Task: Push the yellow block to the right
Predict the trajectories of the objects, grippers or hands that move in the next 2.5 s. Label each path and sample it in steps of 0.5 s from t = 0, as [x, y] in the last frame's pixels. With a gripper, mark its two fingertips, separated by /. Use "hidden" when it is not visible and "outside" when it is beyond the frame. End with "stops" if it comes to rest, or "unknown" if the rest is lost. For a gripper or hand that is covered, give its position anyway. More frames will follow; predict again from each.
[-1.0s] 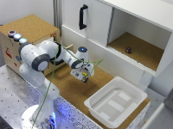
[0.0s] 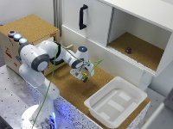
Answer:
gripper: [88, 75]/[81, 70] [86, 69]/[80, 65] [81, 66]/[74, 62] [79, 68]/[74, 65] [78, 68]/[76, 67] [79, 70]/[79, 70]

